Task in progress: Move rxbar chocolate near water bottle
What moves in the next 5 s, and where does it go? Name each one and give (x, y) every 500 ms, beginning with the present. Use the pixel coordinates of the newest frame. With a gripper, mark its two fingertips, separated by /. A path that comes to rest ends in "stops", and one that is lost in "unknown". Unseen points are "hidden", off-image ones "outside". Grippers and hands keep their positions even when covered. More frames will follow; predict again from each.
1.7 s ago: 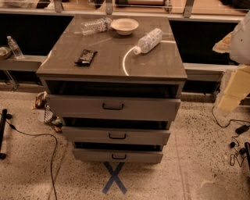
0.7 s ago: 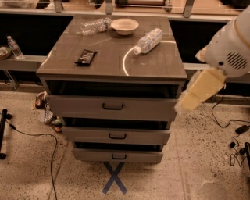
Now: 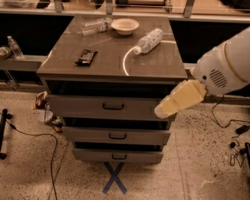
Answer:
robot gripper: (157, 113)/(191, 71) (133, 114)/(170, 80) (113, 114)/(155, 81) (95, 114)/(142, 80) (87, 107)/(136, 75) (82, 95)/(131, 69) (75, 82)/(122, 60) (67, 71)/(113, 53) (59, 66)/(104, 49) (61, 64)/(102, 49) (63, 63)/(100, 48)

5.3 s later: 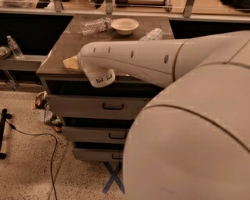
black rxbar chocolate bar: hidden hidden hidden (81, 57) (84, 46) (88, 35) (87, 34) (87, 37) (88, 39) (89, 41) (90, 41)
robot gripper: (64, 62)/(98, 48) (66, 61)/(95, 48) (69, 59)/(90, 50) (71, 58)/(87, 52) (75, 47)/(90, 41) (79, 35)/(94, 30) (79, 35)/(93, 30) (79, 38)/(94, 33) (76, 39)/(97, 31) (72, 41)/(102, 28) (75, 40)/(110, 25)

